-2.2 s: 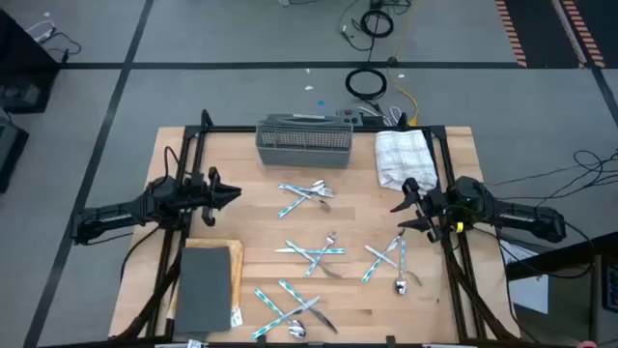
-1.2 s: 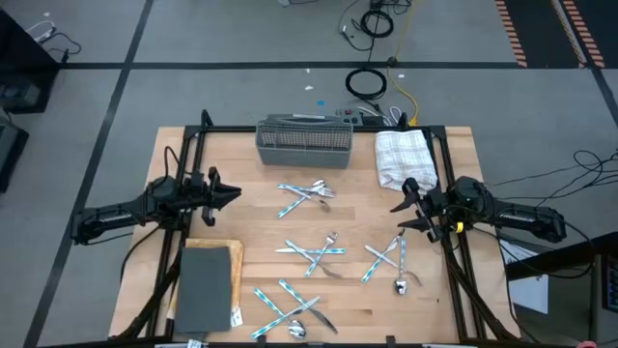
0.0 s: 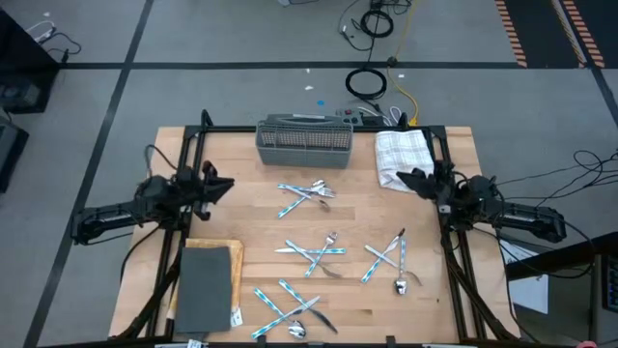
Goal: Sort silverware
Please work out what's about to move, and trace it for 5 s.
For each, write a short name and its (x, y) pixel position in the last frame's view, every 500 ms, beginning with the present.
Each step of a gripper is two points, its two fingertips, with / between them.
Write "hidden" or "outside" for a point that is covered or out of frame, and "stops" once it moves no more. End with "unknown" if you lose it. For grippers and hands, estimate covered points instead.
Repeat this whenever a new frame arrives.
robot's left gripper: (234, 181)/(234, 184) (183, 145)/(181, 147) (179, 141)/(177, 143) (181, 145)/(179, 148) (225, 141)/(225, 145) (295, 189)/(293, 195) (304, 192)/(302, 204) (314, 186)/(313, 198) (322, 197)/(319, 207) (324, 197)/(322, 207) (327, 201)/(324, 211)
robot's right gripper: (402, 176)/(397, 173) (402, 174)/(397, 171) (395, 179)/(392, 175) (395, 179)/(392, 176) (395, 180)/(392, 176) (392, 180)/(391, 175) (389, 183)/(389, 178) stops

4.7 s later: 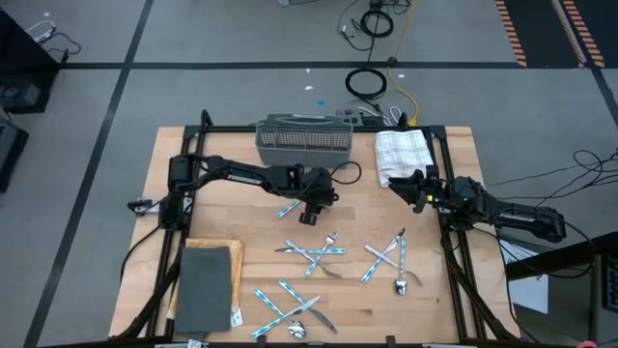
robot's left gripper: (328, 196)/(326, 207) (326, 201)/(324, 206) (330, 204)/(330, 205) (342, 136)/(342, 137) (278, 109)/(279, 110) (261, 99)/(262, 99) (267, 106)/(267, 107) (274, 115)/(275, 116) (275, 118)/(280, 122) (273, 115)/(281, 120) (253, 105)/(259, 111)

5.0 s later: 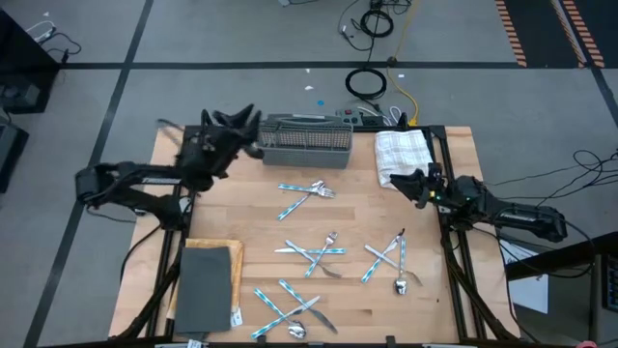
robot's left gripper: (253, 105)/(259, 111) (241, 117)/(243, 125) (263, 137)/(267, 145) stops
robot's right gripper: (391, 180)/(390, 176) (389, 177)/(390, 166) (384, 229)/(386, 219) (391, 265)/(393, 254) (394, 264)/(398, 253) (405, 276)/(410, 267) (412, 276)/(418, 266) (411, 274)/(418, 264) (413, 273)/(419, 264) (415, 277)/(422, 268) (411, 275)/(419, 265)

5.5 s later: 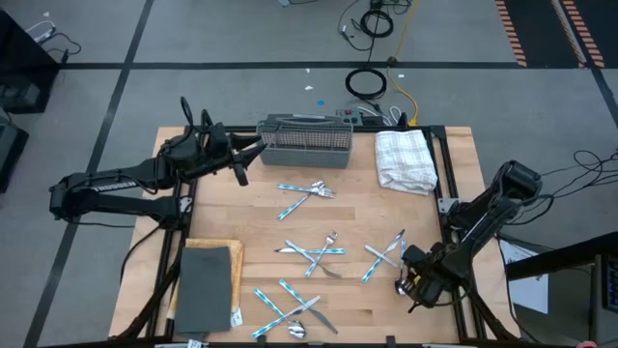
knife with blue patterned handle: (394, 265) (396, 264) (373, 197) (355, 134) (353, 100) hidden hidden hidden hidden hidden hidden
robot's right gripper: (414, 280)/(421, 271) (419, 277)/(419, 277) (406, 226)/(406, 226) (387, 133)/(387, 133) (378, 87)/(378, 87) (374, 98)/(374, 98) (350, 105)/(350, 105) (330, 96)/(330, 96) (314, 106)/(314, 106) (315, 109)/(313, 107) (319, 102)/(314, 94)

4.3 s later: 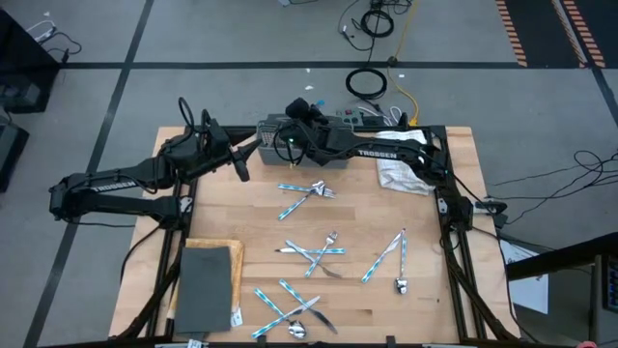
knife with blue patterned handle: (383, 256) (383, 256) (383, 256) (383, 256) hidden hidden (383, 256) (383, 256) (382, 237) (380, 206) (374, 160)
robot's right gripper: (314, 106)/(314, 105) (317, 109)/(312, 102) (331, 104)/(333, 94) (371, 198)/(380, 190) (368, 270)/(373, 260) (389, 266)/(385, 251) (378, 271)/(373, 255) (376, 274)/(372, 263) (374, 270)/(374, 270) (358, 234)/(358, 234) (352, 171)/(352, 171)

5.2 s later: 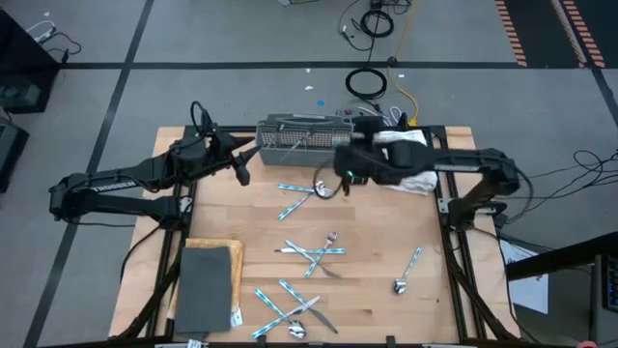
knife with blue patterned handle: (369, 130) (359, 100) (345, 105) (337, 118) (323, 197) (337, 232) (336, 230) (336, 230) (336, 230) (335, 234) (345, 224)
robot's right gripper: (351, 138)/(351, 138) (339, 120)/(339, 120) (330, 127)/(330, 127) (327, 135)/(327, 135) (331, 138)/(322, 133) (331, 125)/(327, 117) (346, 206)/(344, 194) (339, 230)/(336, 220) (336, 237)/(333, 227) (336, 232)/(336, 231) (344, 219)/(344, 219)

